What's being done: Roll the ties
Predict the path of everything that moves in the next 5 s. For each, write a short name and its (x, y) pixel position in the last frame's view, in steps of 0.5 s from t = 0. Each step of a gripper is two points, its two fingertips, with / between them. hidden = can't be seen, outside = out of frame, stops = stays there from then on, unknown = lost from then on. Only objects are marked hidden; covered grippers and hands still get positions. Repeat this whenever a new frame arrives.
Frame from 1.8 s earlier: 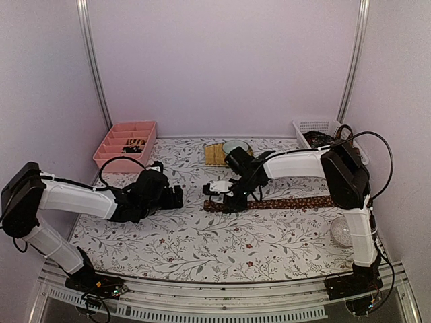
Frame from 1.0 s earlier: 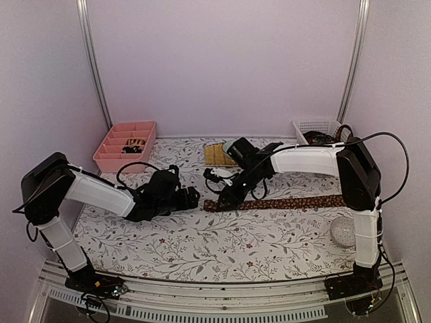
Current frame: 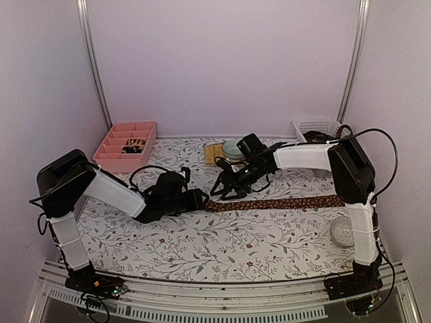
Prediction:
robot's left gripper: (198, 199)/(208, 197) (199, 201)/(208, 198) (202, 204)/(209, 201) (204, 203)/(210, 200) (207, 202)/(210, 200) (210, 205)/(211, 204) (211, 205)/(213, 204) (212, 204)/(214, 203) (209, 203)/(214, 198) (203, 208)/(211, 204) (198, 200)/(214, 201)
robot's right gripper: (212, 194)/(223, 198) (214, 198)/(226, 204) (213, 198)/(224, 206) (212, 198)/(224, 206) (211, 199)/(222, 208) (212, 201)/(220, 209) (213, 202)/(219, 208) (216, 203)/(221, 208) (220, 206)/(221, 207) (223, 203)/(223, 203) (222, 202)/(222, 203)

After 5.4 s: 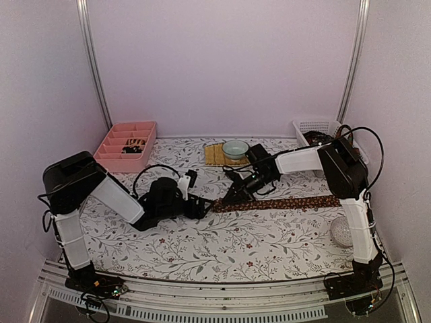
robot's left gripper: (198, 198)/(214, 203) (203, 194)/(219, 204) (216, 179)/(222, 201) (222, 194)/(223, 210) (224, 201)/(224, 213) (226, 205)/(226, 210) (222, 203)/(223, 214) (216, 190)/(224, 200) (209, 204)/(221, 202) (218, 205)/(226, 200) (221, 207)/(228, 203)
robot's right gripper: (224, 202)/(224, 202) (232, 204)/(232, 204) stops

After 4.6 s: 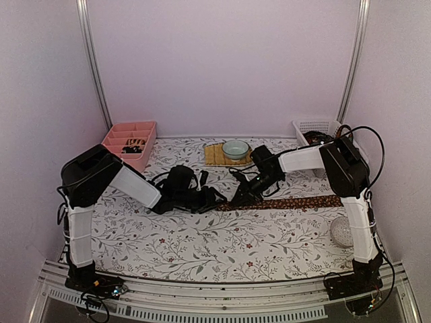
brown floral tie: (286, 203) (286, 203) (286, 203) (285, 203) (284, 200) (280, 197) (278, 197) (279, 200) (281, 204) (282, 207) (283, 207)
robot's left gripper: (219, 206)/(227, 201) (222, 207)/(228, 203) (222, 207)/(228, 203) (222, 208)/(223, 207) (212, 202)/(212, 201) (195, 200)/(196, 200) (191, 194)/(192, 194) (191, 196)/(192, 196) (201, 200)/(202, 200) (196, 200)/(197, 200) (197, 201)/(200, 203)
robot's right gripper: (232, 204)/(233, 205) (231, 205)/(232, 205) (228, 205)/(228, 205) (226, 204)/(228, 205) (225, 198)/(232, 201) (224, 196)/(232, 200) (225, 190)/(234, 192) (233, 196)/(242, 197) (249, 210)/(258, 209) (231, 182)/(242, 182) (236, 183)/(246, 189)

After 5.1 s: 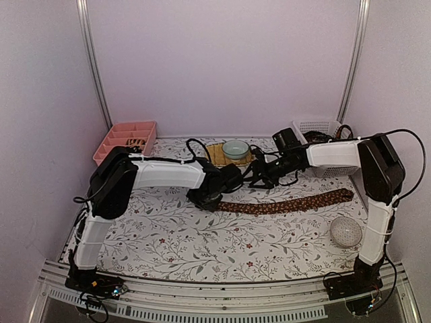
robot's left gripper: (198, 200)/(202, 203) (201, 198)/(210, 203) (201, 199)/(209, 204) (204, 199)/(215, 206) (209, 203)/(222, 210) (213, 206)/(226, 210) (209, 204)/(221, 206) (207, 180)/(221, 181) (172, 178)/(189, 177) (188, 157)/(198, 174) (198, 181)/(198, 203)
robot's right gripper: (241, 179)/(250, 186) (249, 174)/(257, 181) (249, 174)/(257, 181) (249, 173)/(257, 181) (246, 174)/(254, 182) (245, 174)/(252, 181) (241, 177)/(248, 184) (233, 185)/(240, 191) (210, 193)/(220, 198) (207, 201)/(218, 205) (206, 202)/(215, 206)

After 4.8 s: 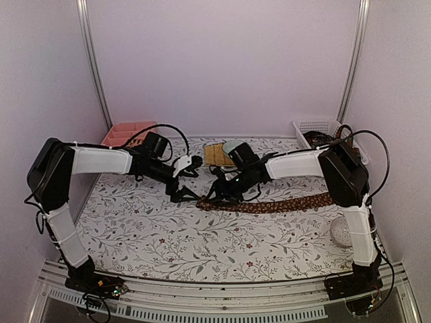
robot's left gripper: (197, 176)/(198, 198) (204, 184)/(201, 205) (208, 194)/(204, 209) (206, 197)/(204, 208) (206, 199)/(204, 210) (208, 197)/(205, 211) (203, 183)/(206, 199) (191, 195)/(199, 197) (201, 203)/(208, 203) (203, 203)/(205, 202) (204, 196)/(205, 196)

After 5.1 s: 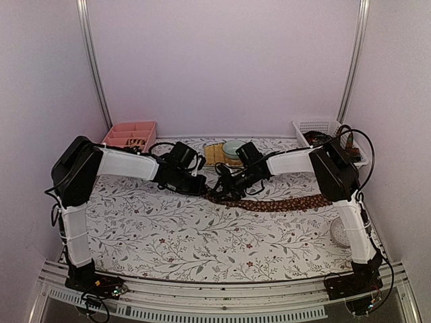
robot's left gripper: (204, 192)/(205, 192) (201, 193)/(201, 193) (199, 195)/(199, 195) (199, 195)/(199, 196) (198, 191)/(199, 191) (202, 197)/(203, 197) (206, 203)/(206, 203) (203, 201)/(204, 201) stops
robot's right gripper: (212, 195)/(219, 199) (220, 195)/(225, 196) (222, 194)/(227, 186) (225, 207)/(229, 198) (226, 202)/(227, 199) (233, 206)/(233, 205) (235, 216)/(237, 210) (219, 199)/(221, 196) (227, 191)/(228, 191) (216, 200)/(218, 201) (212, 203)/(213, 204)

